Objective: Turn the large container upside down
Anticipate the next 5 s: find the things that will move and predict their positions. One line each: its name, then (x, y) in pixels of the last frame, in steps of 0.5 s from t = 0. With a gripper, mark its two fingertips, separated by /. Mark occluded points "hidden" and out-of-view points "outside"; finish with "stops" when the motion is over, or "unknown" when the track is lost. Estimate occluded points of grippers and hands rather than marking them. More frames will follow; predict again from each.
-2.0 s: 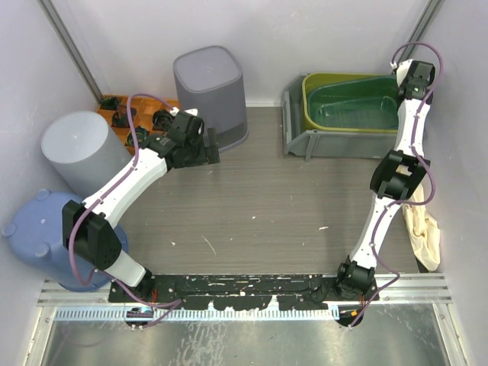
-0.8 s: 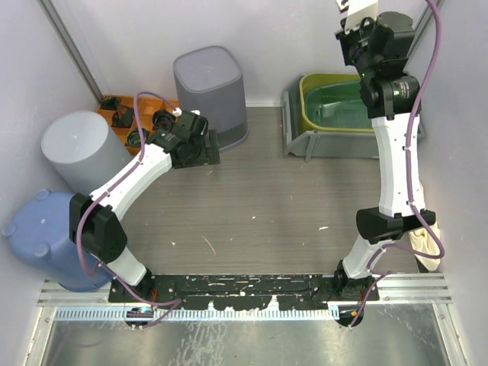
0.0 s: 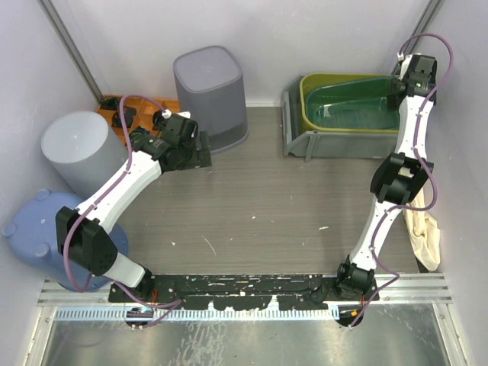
teal translucent tub: (355, 109) (355, 109) (356, 109) (356, 109) (355, 106) (354, 96) (358, 71) (344, 72) (279, 139) (244, 182) (231, 197)
robot's left gripper: (181, 166)/(208, 163) (177, 171)/(204, 167) (178, 171)/(205, 168) (179, 172)/(206, 169) (179, 172)/(206, 169) (178, 172)/(205, 170) (176, 172)/(204, 170) (157, 161)/(186, 158) (109, 146)/(142, 136) (103, 149)/(137, 139) (78, 144)/(115, 131)
robot's right gripper: (399, 108)/(426, 104) (398, 116)/(421, 114) (403, 116)/(417, 115) (403, 115)/(418, 113) (403, 114)/(415, 112) (404, 97)/(411, 96) (412, 72)/(421, 71) (410, 55)/(419, 54) (327, 106)/(332, 105) (256, 165)/(256, 166) (261, 219)/(264, 222)

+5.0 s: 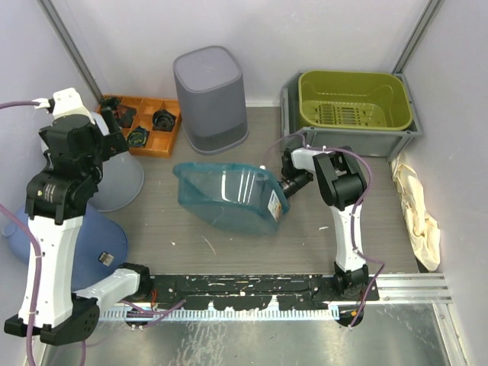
teal translucent tub: (232, 195) (233, 200) (239, 163) (239, 147) (246, 166) (248, 182) (243, 187) (243, 187) (243, 186) (242, 185) (238, 185)
robot's left gripper: (78, 144)/(115, 132) (82, 142)/(119, 131) (88, 145)/(125, 135) (93, 145)/(128, 135) (85, 150)/(121, 138) (81, 155)/(117, 141) (138, 143)/(170, 141) (254, 135)/(279, 146) (287, 172)/(308, 185) (272, 158)/(293, 173) (253, 151)/(276, 162)
robot's right gripper: (261, 218)/(263, 221) (275, 172)/(279, 169) (280, 135)/(285, 130) (256, 121)/(258, 118) (238, 194)/(236, 193) (232, 236)/(228, 210) (215, 201)/(225, 173) (356, 70)/(384, 69) (375, 121)/(400, 125) (387, 127)/(416, 129) (394, 127)/(423, 130)

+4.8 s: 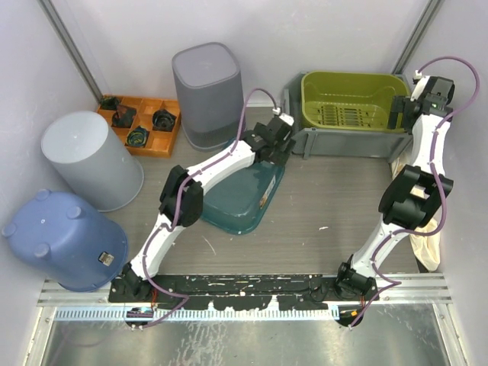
teal translucent tub: (239, 185) (236, 187) (210, 197) (186, 208) (180, 214) (172, 216) (171, 215) (175, 204) (175, 209) (178, 213) (178, 213)
olive green slotted basket: (356, 106) (356, 106) (355, 106) (354, 106) (343, 111) (359, 56) (276, 120) (271, 143) (269, 156) (260, 168) (263, 181)
large grey crate: (350, 117) (350, 117) (350, 117) (350, 117) (342, 124) (342, 124) (342, 124) (350, 114) (343, 111) stops
robot's left gripper: (257, 150)/(279, 161) (253, 152)/(276, 162) (214, 156)/(239, 158) (188, 167)/(214, 168) (182, 170)/(208, 172) (171, 172)/(198, 171) (167, 171)/(193, 169) (156, 158)/(183, 153) (153, 159)/(180, 155) (157, 163)/(184, 160) (160, 167)/(186, 163)
robot's right gripper: (394, 127)/(423, 129) (389, 127)/(417, 131) (395, 126)/(410, 129) (388, 126)/(409, 129) (394, 123)/(398, 124) (430, 45)/(436, 45) (327, 70)/(331, 66) (301, 127)/(303, 125) (301, 190)/(304, 188) (277, 193)/(278, 188) (292, 257)/(291, 256)

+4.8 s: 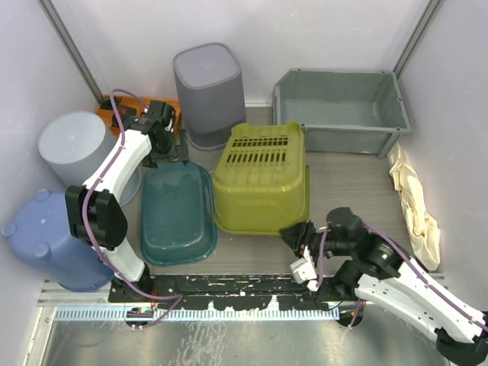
teal translucent tub: (178, 213) (178, 213) (178, 213) (178, 213) (178, 213) (177, 213) (169, 215) stops
olive green slotted basket: (262, 179) (266, 184) (270, 189) (274, 194) (268, 195) (261, 198) (249, 206) (244, 212) stops
large grey crate: (340, 113) (340, 113) (340, 113) (340, 113) (340, 113) (340, 113) (341, 112) (343, 121) (345, 116) (325, 126) (329, 133)
robot's left gripper: (158, 166)/(185, 163) (165, 168)/(191, 166) (216, 117)/(245, 124) (268, 157)/(292, 165) (272, 167)/(296, 176) (262, 175)/(285, 184) (252, 182)/(276, 189) (246, 188)/(270, 195) (243, 189)/(268, 196) stops
robot's right gripper: (281, 238)/(278, 232) (302, 272)/(287, 247) (276, 194)/(289, 160) (376, 89)/(404, 74) (340, 142)/(350, 120) (338, 148)/(343, 126) (332, 149)/(334, 135) (331, 150)/(332, 146) (327, 102)/(329, 101) (332, 88)/(330, 91) (344, 93)/(340, 97)

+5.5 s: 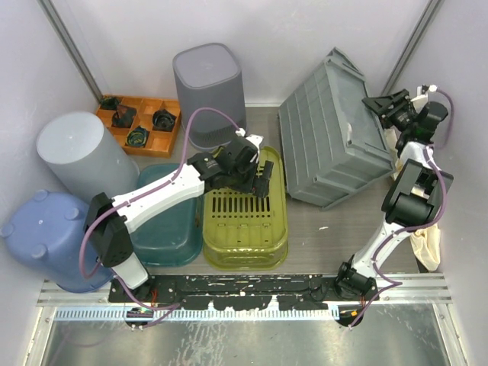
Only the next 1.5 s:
large grey crate: (335, 132) (325, 153) (324, 158) (329, 161)
robot's right gripper: (361, 102)/(364, 111) (354, 140)/(374, 147) (367, 135)/(396, 131) (383, 143)/(413, 137)

